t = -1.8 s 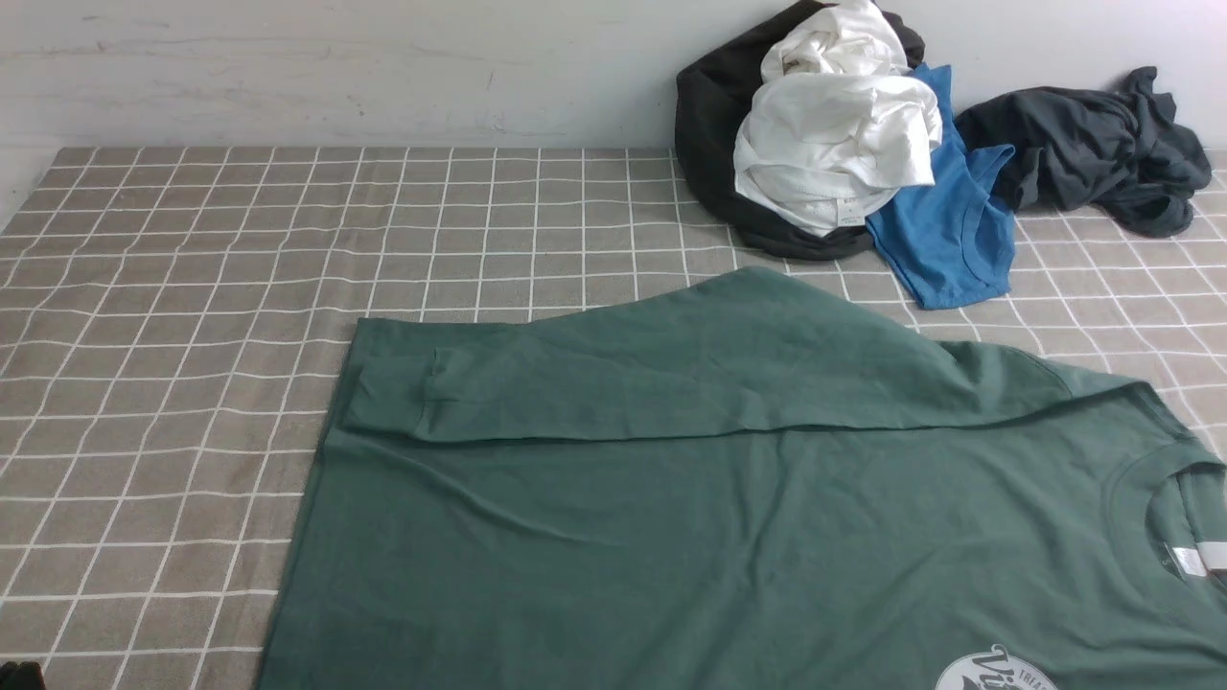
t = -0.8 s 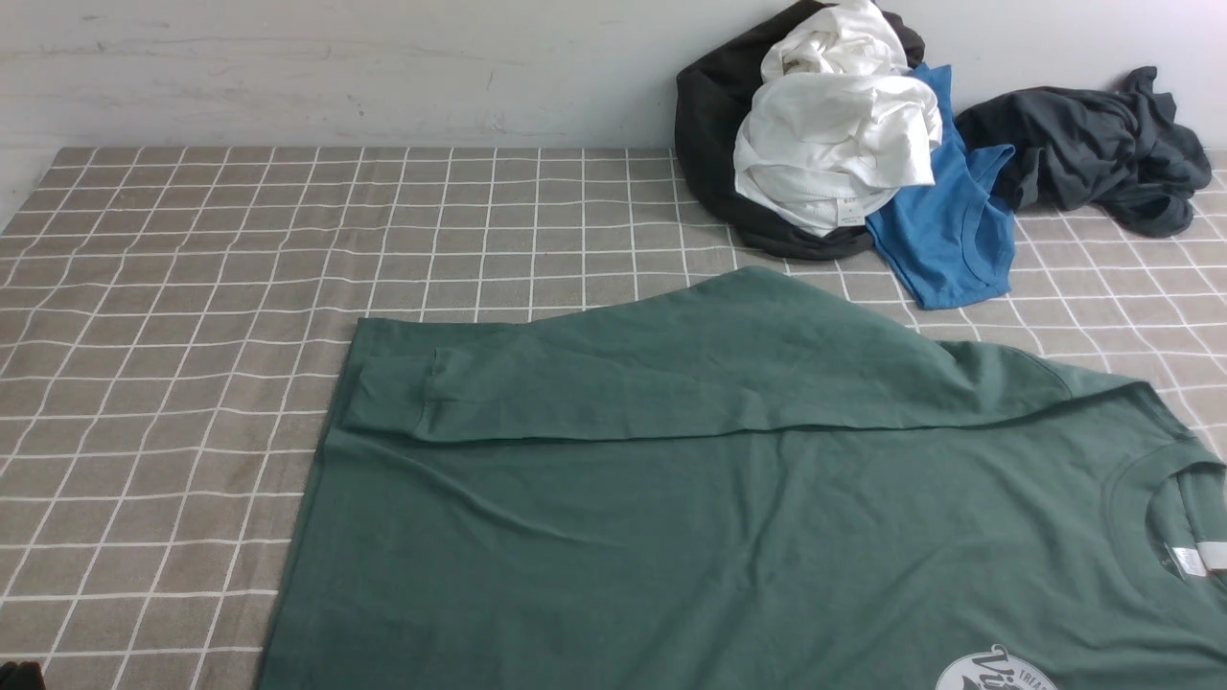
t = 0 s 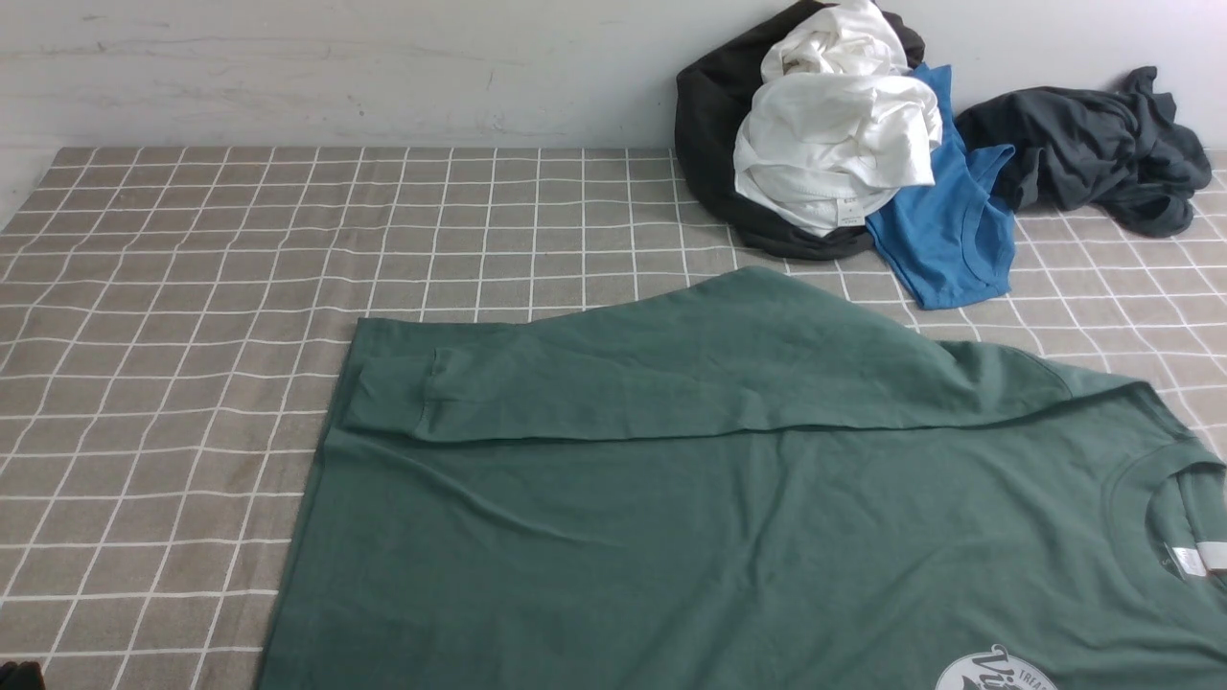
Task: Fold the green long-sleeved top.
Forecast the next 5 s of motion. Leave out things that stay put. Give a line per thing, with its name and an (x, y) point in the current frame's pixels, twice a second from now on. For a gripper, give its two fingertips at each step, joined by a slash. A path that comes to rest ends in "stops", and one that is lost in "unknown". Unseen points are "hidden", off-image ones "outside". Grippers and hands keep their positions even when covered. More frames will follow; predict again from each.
robot's left gripper: outside (118, 676)/(118, 676) (104, 631)/(104, 631) (103, 675)/(103, 675) outside outside outside outside (282, 529)/(286, 531) (274, 482)/(329, 503) (294, 361)/(363, 374)
robot's right gripper: outside outside outside outside (1168, 605)/(1168, 605) (1161, 605)/(1161, 605) (1161, 604)/(1161, 604) (1161, 594)/(1161, 594) (1146, 591)/(1146, 591) (1149, 601)/(1149, 601) (1056, 542)/(1056, 542)

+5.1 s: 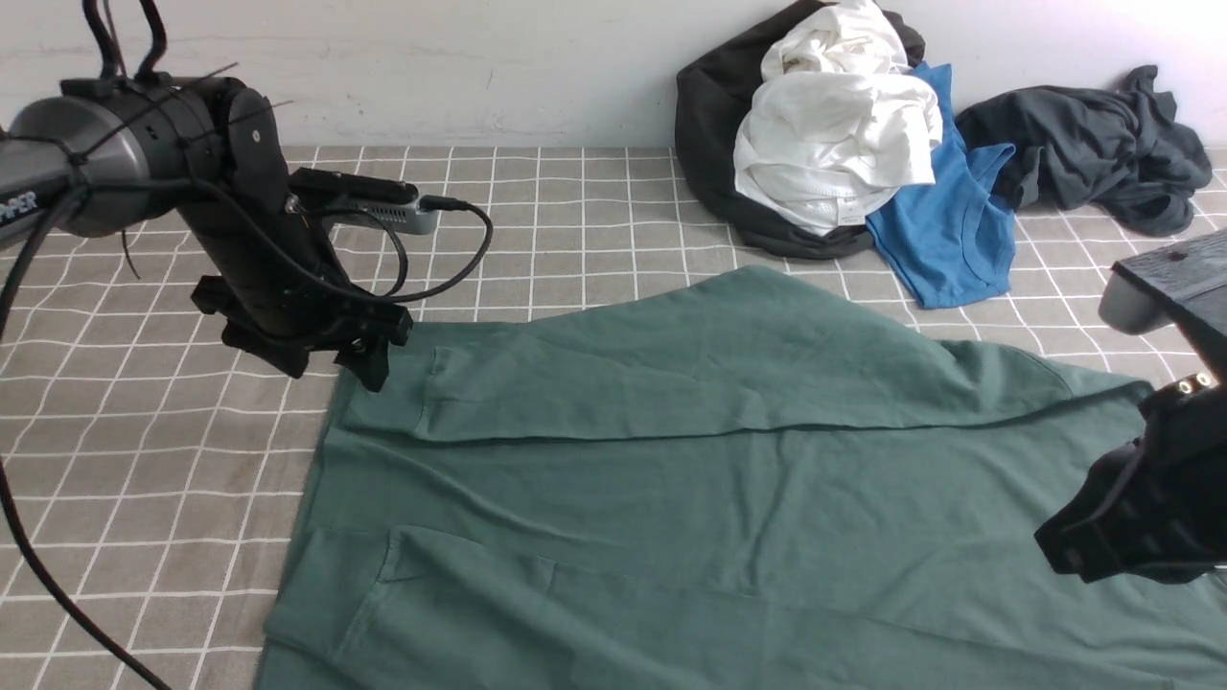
robot's left gripper: (311, 367)/(377, 379) (371, 390)/(419, 395) (381, 394)/(384, 394) (290, 520)/(293, 520) (254, 672)/(267, 674) outside outside outside outside outside outside
robot's right gripper: (1051, 547)/(1051, 547) (1056, 533)/(1056, 533) (1056, 528)/(1056, 528) (1045, 534)/(1045, 534) (1024, 620)/(1024, 620) (1053, 627)/(1053, 627) (1051, 630)/(1051, 630) (1051, 630)/(1051, 630) (1051, 630)/(1051, 630) (1055, 627)/(1055, 627) outside

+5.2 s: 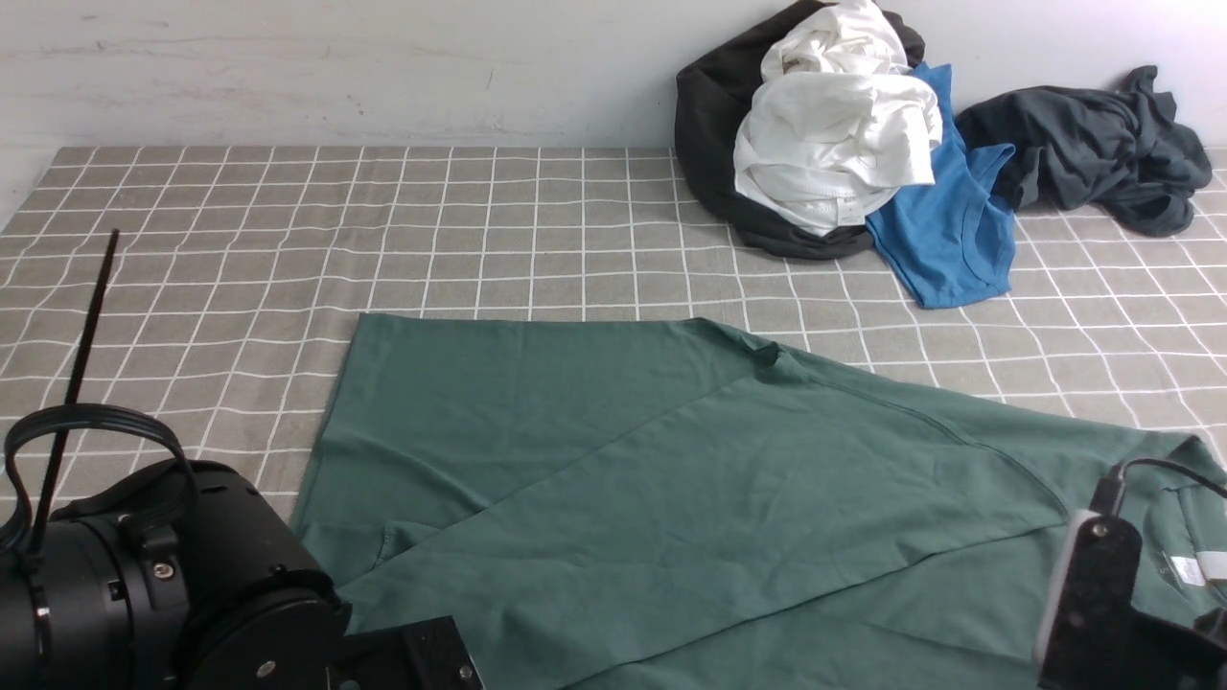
green long-sleeved top: (729, 525) (729, 525) (729, 525) (726, 505) (723, 481) (723, 459) (727, 444) (731, 428) stops
robot's left gripper: outside outside outside outside (335, 398)/(336, 401) (384, 329)/(385, 331) (385, 331)/(387, 334) (353, 286)/(372, 308) (320, 309)/(353, 329) (352, 349)/(365, 356) (363, 357)/(363, 357)
robot's right gripper: outside outside outside (1128, 679)/(1127, 676) (1040, 440)/(1041, 437) (988, 366)/(989, 364) (955, 368)/(956, 366) (934, 331)/(939, 324) (940, 323)/(970, 301) (920, 342)/(949, 317) (788, 400)/(799, 390)

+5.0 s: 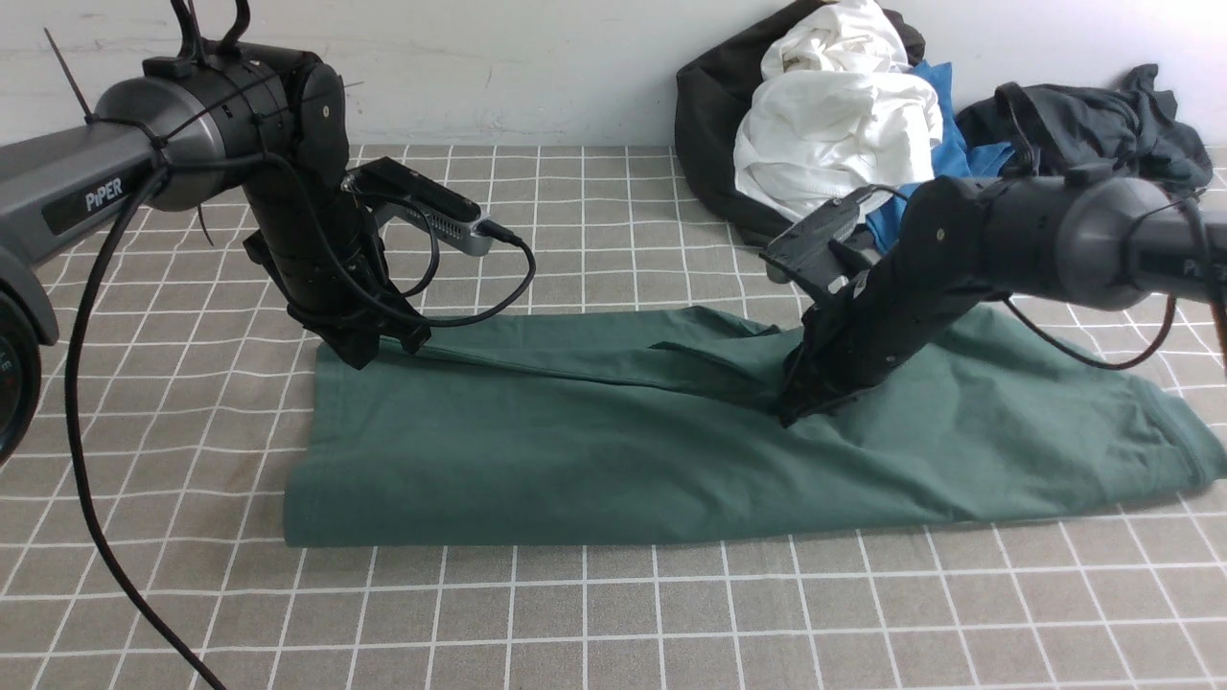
green long-sleeved top: (727, 427) (729, 422) (729, 422) (728, 422) (727, 423) (727, 424) (727, 424) (727, 424) (749, 410) (792, 384) (768, 381)
robot's left gripper: (363, 357)/(363, 357) (363, 357)/(363, 357) (371, 358)/(371, 358) (368, 363)/(368, 363) (368, 363)/(368, 363) (381, 416)/(381, 416) (386, 454)/(386, 454) (387, 454)/(387, 454) (387, 454)/(387, 454) (358, 405)/(358, 405) (282, 265)/(282, 265)
robot's right gripper: (791, 410)/(802, 400) (836, 221)/(850, 219) (786, 317)/(796, 311) (707, 348)/(718, 342) (788, 271)/(801, 269) (1033, 167)/(1048, 165) (1143, 403)/(1193, 407) (1123, 447)/(1198, 453) (1145, 445)/(1159, 446) outside (914, 101)/(921, 99)

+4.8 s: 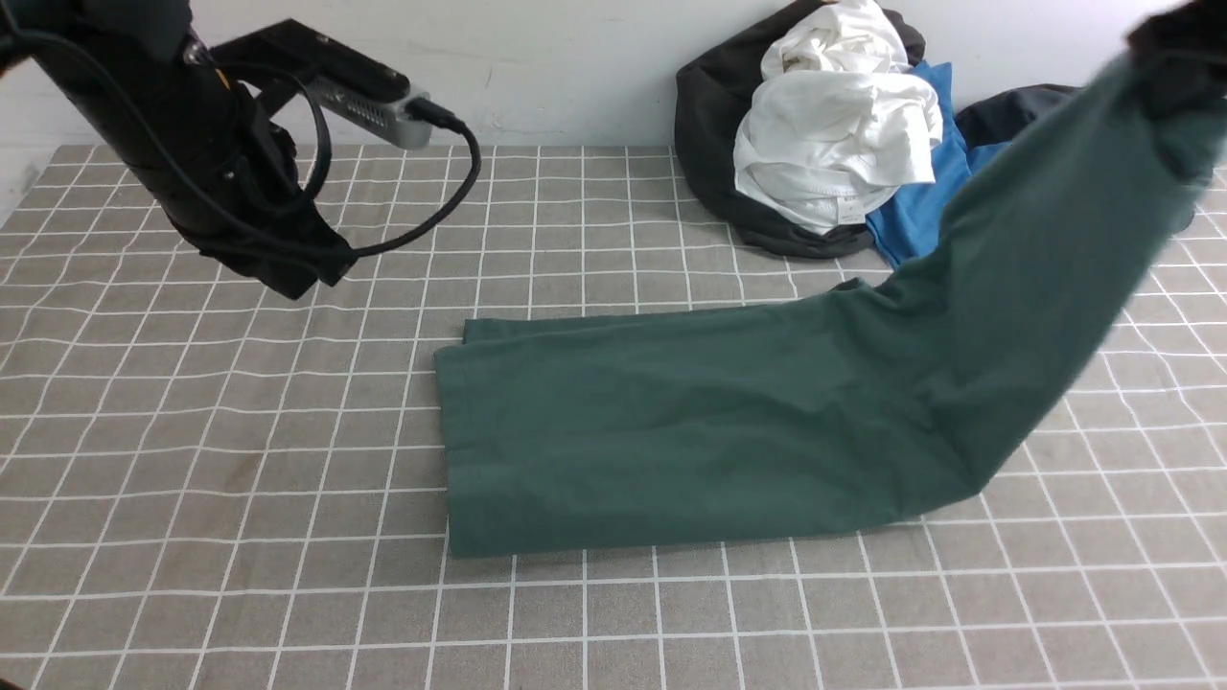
green long-sleeved top: (820, 366) (663, 410) (665, 429) stops
robot's left gripper: (300, 282)/(301, 282) (256, 246)/(256, 246) (252, 243)/(252, 243) (252, 242)/(252, 242) (259, 243)/(259, 243) (165, 270)/(165, 270) outside outside outside stops
robot's right gripper: (1137, 103)/(1145, 101) (604, 230)/(611, 228) (490, 319)/(534, 305) (548, 337)/(597, 313) (495, 458)/(534, 428) (663, 277)/(699, 250) (892, 293)/(893, 293) (1089, 370)/(1089, 370) outside outside outside

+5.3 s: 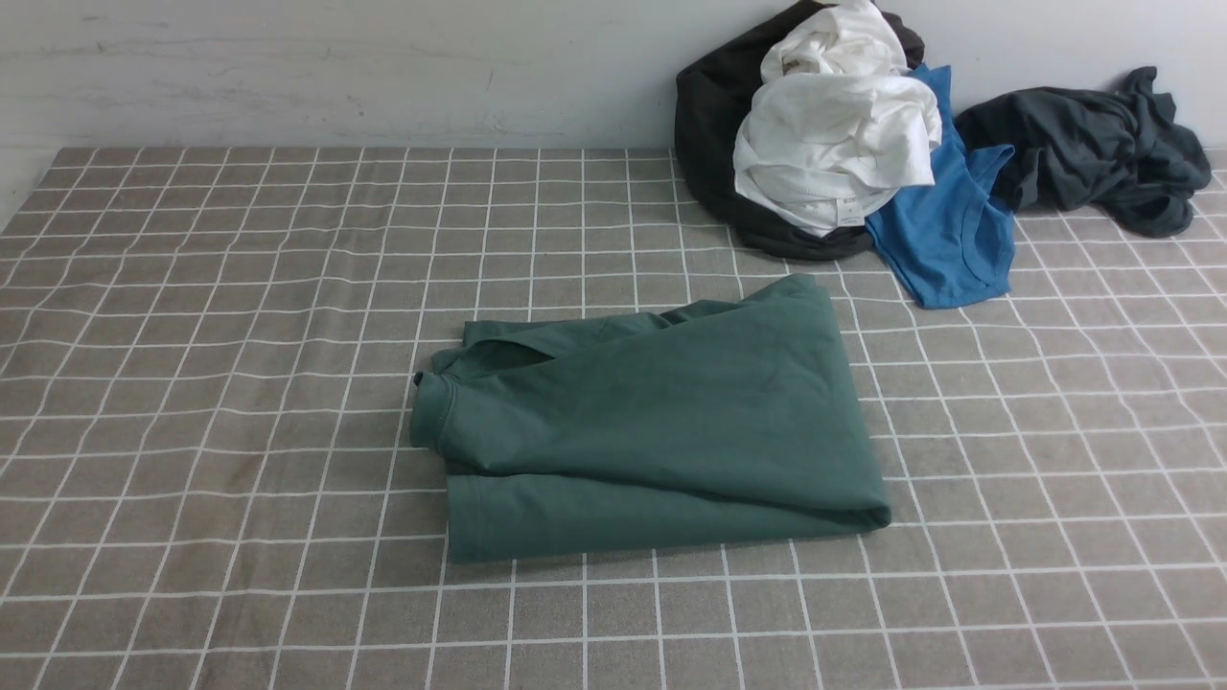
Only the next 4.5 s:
robot's left gripper: outside outside outside outside outside (11, 688)/(11, 688) stops

